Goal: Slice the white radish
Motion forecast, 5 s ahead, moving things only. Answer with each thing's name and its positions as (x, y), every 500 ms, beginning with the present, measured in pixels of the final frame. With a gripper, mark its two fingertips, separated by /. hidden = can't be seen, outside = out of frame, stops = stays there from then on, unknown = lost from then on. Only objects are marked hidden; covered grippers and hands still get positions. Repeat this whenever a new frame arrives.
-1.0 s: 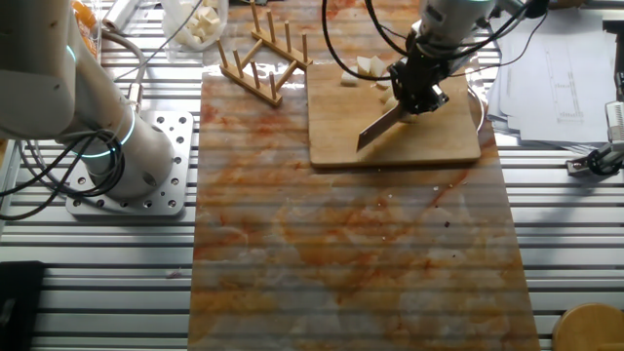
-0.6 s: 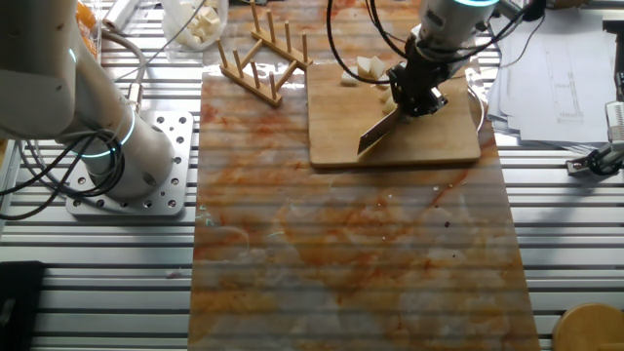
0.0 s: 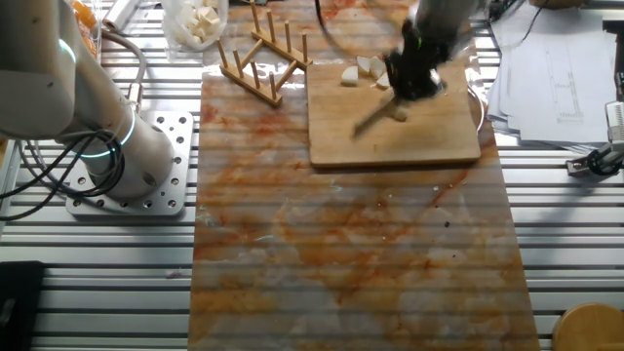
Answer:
steel kitchen knife: (401, 98) (403, 87) (407, 85) (395, 76) (383, 68) (372, 56) (352, 37) (335, 36) (325, 35) stops
gripper: (397, 100)/(398, 100) (401, 92)/(401, 93) (404, 90)/(404, 90) (388, 84)/(388, 85) (378, 82)/(378, 83) (369, 61)/(369, 61) (346, 36)/(346, 36) (324, 39)/(324, 39) stops

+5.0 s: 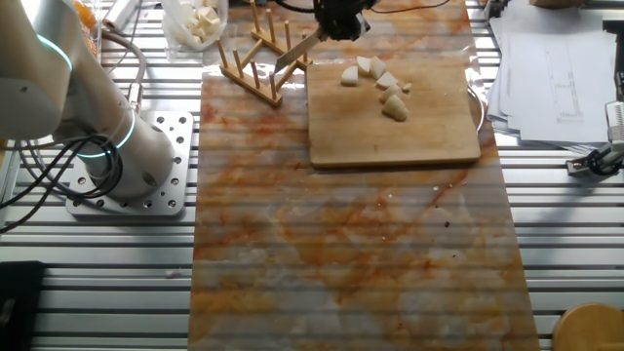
steel kitchen knife: (322, 34) (314, 25) (299, 27) (294, 32) (291, 39) (287, 47) (289, 54) stops
gripper: (321, 40)/(322, 40) (311, 32)/(311, 32) (298, 35)/(299, 36) (295, 39)/(296, 39) (288, 46)/(289, 47) (284, 57)/(284, 57) (285, 64)/(285, 64) (283, 64)/(286, 66) (280, 47)/(287, 53) (279, 24)/(293, 37) (293, 24)/(293, 25)

